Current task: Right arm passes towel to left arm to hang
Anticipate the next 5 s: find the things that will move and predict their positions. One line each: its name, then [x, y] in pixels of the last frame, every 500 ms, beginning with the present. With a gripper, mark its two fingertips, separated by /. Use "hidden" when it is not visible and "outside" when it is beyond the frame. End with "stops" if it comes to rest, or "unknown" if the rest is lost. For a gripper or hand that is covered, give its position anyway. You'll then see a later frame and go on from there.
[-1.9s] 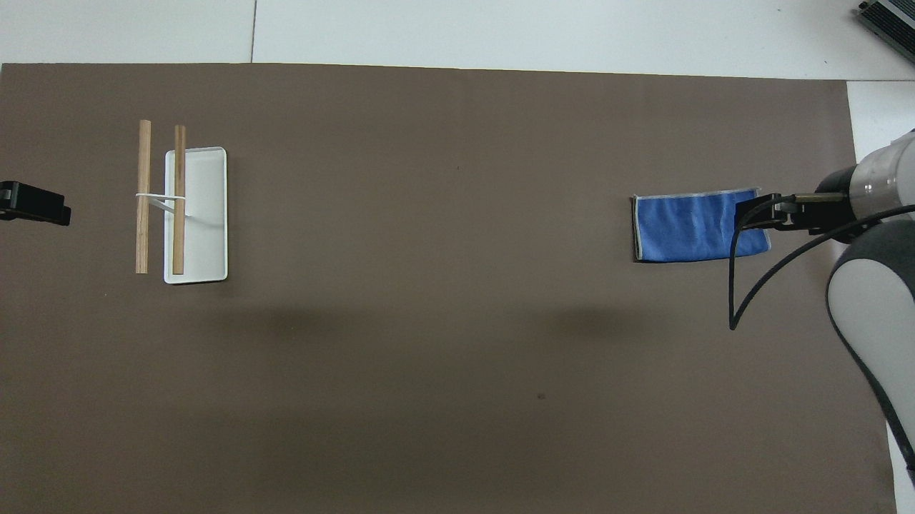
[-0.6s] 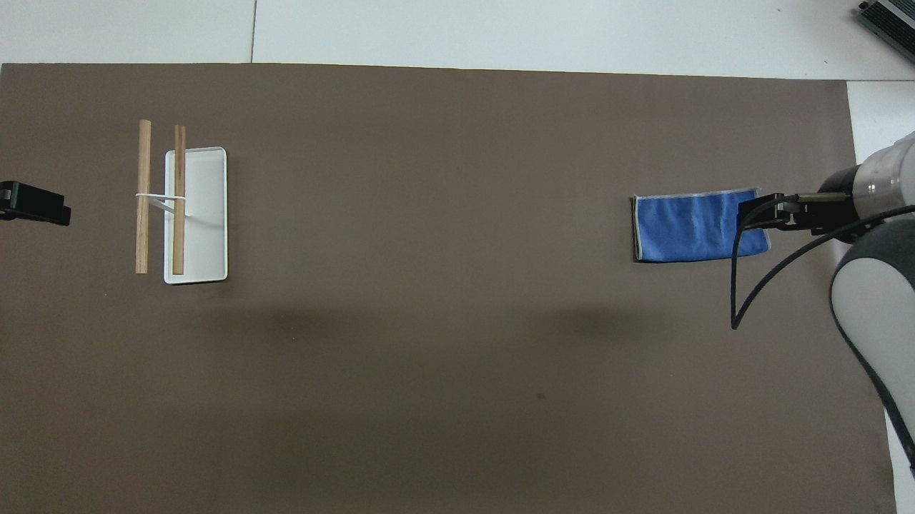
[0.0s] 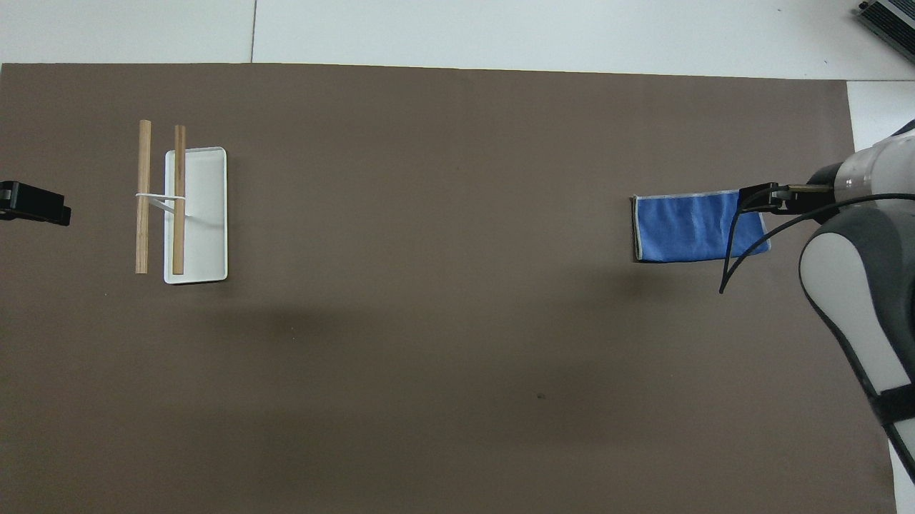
blue towel: [699, 226] [699, 226] [699, 226] [699, 226] [699, 224] [690, 218] [638, 205] [545, 193] [462, 182] [420, 191] [408, 199]
robot's left gripper: [61, 215]/outside [61, 215]/outside [61, 215]/outside [61, 215]/outside [59, 215]/outside [66, 223]/outside [103, 203]/[37, 222] [168, 183]/[128, 228] [286, 162]/[274, 223] [337, 158]/[341, 223] [378, 172]/[387, 239]
robot's right gripper: [803, 211]/[742, 206] [770, 210]/[716, 204] [741, 223]/[692, 218] [726, 228]/[680, 223] [719, 226]/[684, 222] [702, 214]/[701, 214] [668, 190]/[667, 190] [566, 181]/[565, 181] [489, 164]/[488, 163] [438, 171]/[437, 170] [425, 176]/[425, 175]

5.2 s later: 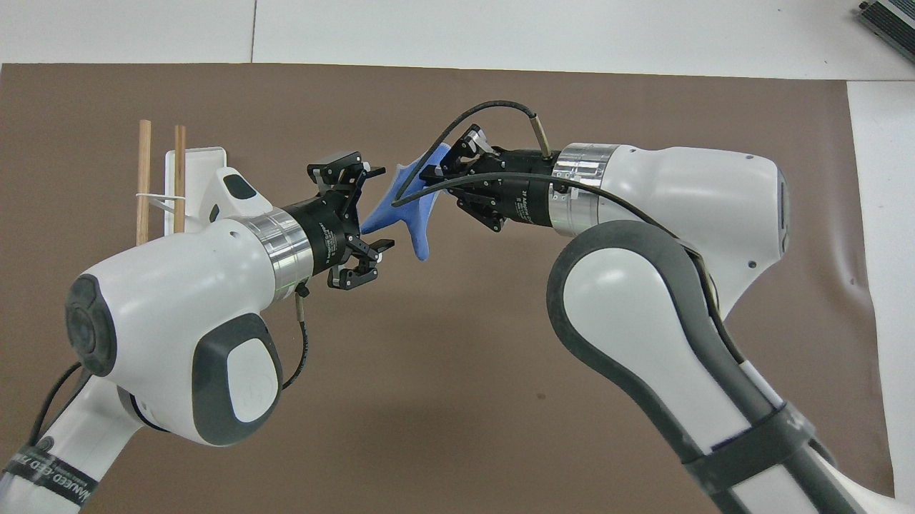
blue towel: [407, 201] [408, 201] [413, 203] [395, 224] [283, 189] [181, 202] [138, 193] [144, 191] [162, 188] [173, 186] [174, 186]
robot's left gripper: [377, 171]/[386, 238] [381, 178]/[387, 226] [387, 202]/[388, 203] [355, 187]/[355, 188] [243, 158]/[243, 159] [128, 167]/[128, 169] [46, 159]/[46, 161] [66, 172]/[66, 173] [101, 190]/[102, 200] [89, 175]/[91, 212] [48, 172]/[29, 206]
robot's right gripper: [426, 176]/[425, 175] [428, 174]/[428, 173] [430, 174]/[430, 173] [457, 183]/[444, 162] [605, 196]/[558, 159] [656, 204]/[598, 180] [711, 206]/[647, 194] [768, 214]/[700, 206] [805, 239]/[737, 232] stops

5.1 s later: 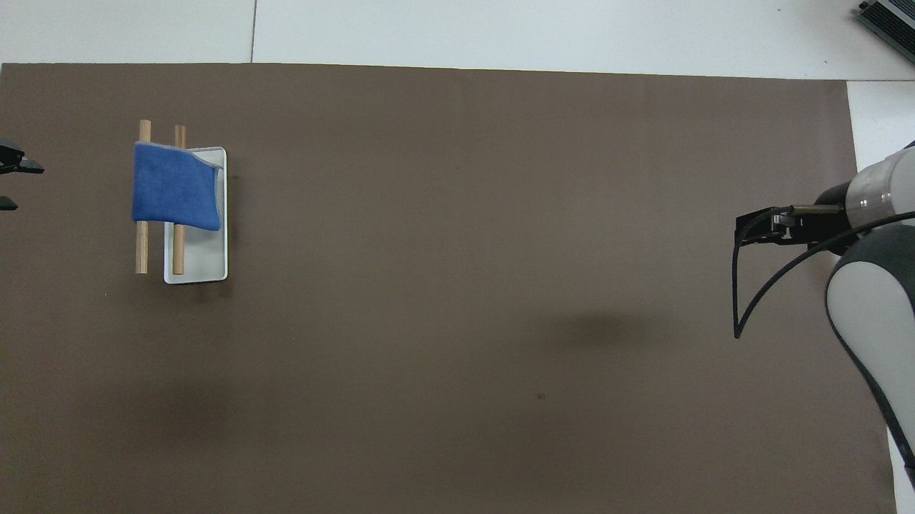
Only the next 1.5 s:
robot's left gripper: [33, 167]/[9, 201] [53, 169]/[14, 195] [101, 198]/[55, 210] [104, 196]/[49, 205]

